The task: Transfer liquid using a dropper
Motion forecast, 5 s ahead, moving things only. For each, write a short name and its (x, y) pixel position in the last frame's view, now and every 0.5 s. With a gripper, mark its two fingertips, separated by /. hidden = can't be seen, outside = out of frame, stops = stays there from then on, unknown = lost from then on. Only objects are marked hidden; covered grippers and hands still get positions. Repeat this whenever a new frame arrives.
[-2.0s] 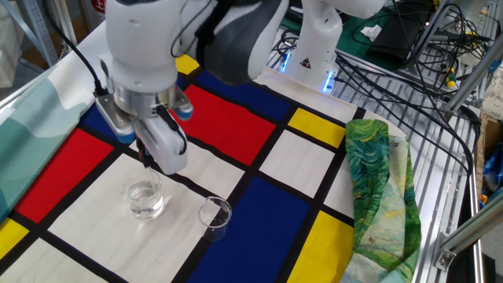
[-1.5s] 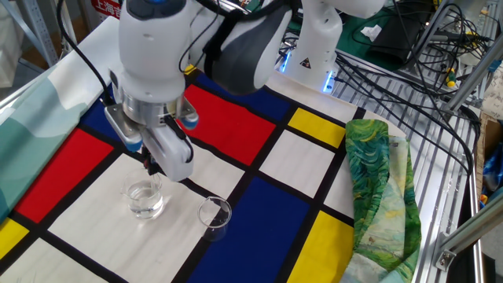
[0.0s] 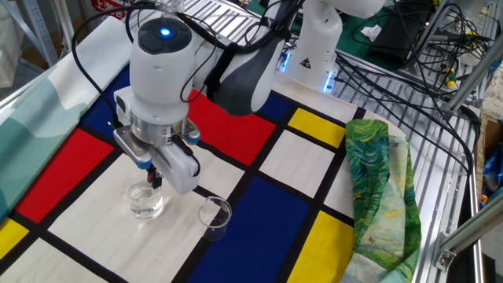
gripper: (154, 183)/(155, 185) (154, 184)/(155, 185) (154, 183)/(155, 185) (154, 183)/(155, 185) (154, 183)/(155, 185) (148, 167)/(170, 196) (156, 158)/(178, 187) (155, 158)/(176, 188) (154, 158)/(175, 189) (156, 159)/(176, 190) (159, 162)/(178, 194)

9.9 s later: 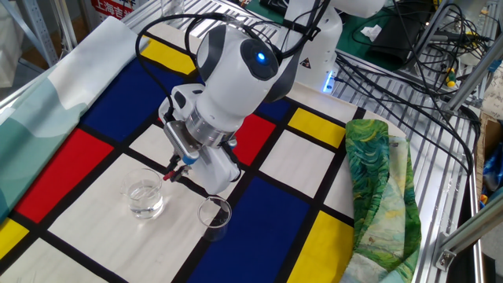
gripper: (163, 161)/(182, 193) (171, 177)/(172, 177) (167, 178)/(167, 178) (163, 179)/(163, 179) (164, 176)/(164, 176) (165, 175)/(165, 175) (166, 175)/(166, 175) (166, 175)/(166, 175) (166, 175)/(166, 175) (166, 175)/(166, 175) (156, 161)/(176, 192)

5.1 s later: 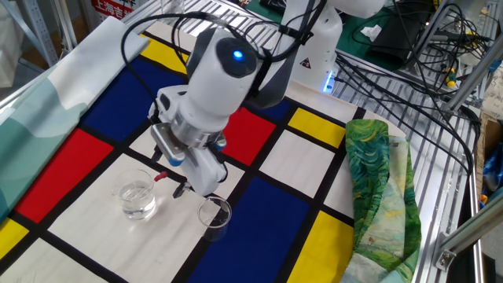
gripper: (156, 164)/(176, 194) (155, 166)/(175, 196) (152, 169)/(172, 199) (151, 169)/(171, 200) (150, 169)/(170, 200) (150, 169)/(170, 200) (150, 169)/(170, 200) (150, 169)/(170, 200) (160, 183)/(160, 184) stops

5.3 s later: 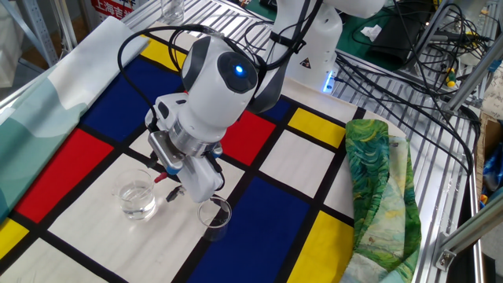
glass dropper with red bulb: (149, 186) (149, 186) (149, 186) (149, 186) (149, 186) (149, 186) (149, 187) (149, 188) (148, 187) (149, 181) (151, 170)
gripper: (160, 183)/(160, 184) (150, 168)/(169, 199) (146, 169)/(165, 201) (147, 170)/(165, 203) (146, 171)/(165, 203) (146, 171)/(165, 203) (146, 171)/(165, 203) (146, 171)/(165, 203) (155, 185)/(156, 187) (155, 179)/(156, 181) (155, 166)/(156, 168)

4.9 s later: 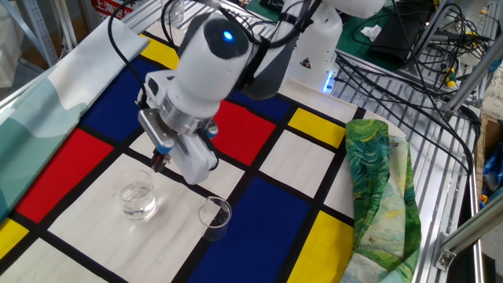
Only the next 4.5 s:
glass dropper with red bulb: (151, 171) (151, 168) (150, 163) (152, 161) (155, 159) (159, 156) (171, 150) (187, 147) (196, 156) (204, 161)
gripper: (155, 167)/(156, 169) (155, 165)/(156, 167) (154, 157)/(155, 159) (157, 155)/(158, 157) (159, 152)/(160, 154) (164, 147)/(165, 149) (176, 139)/(177, 141) (188, 140)/(189, 142) (197, 146)/(198, 148) (208, 154)/(209, 156)

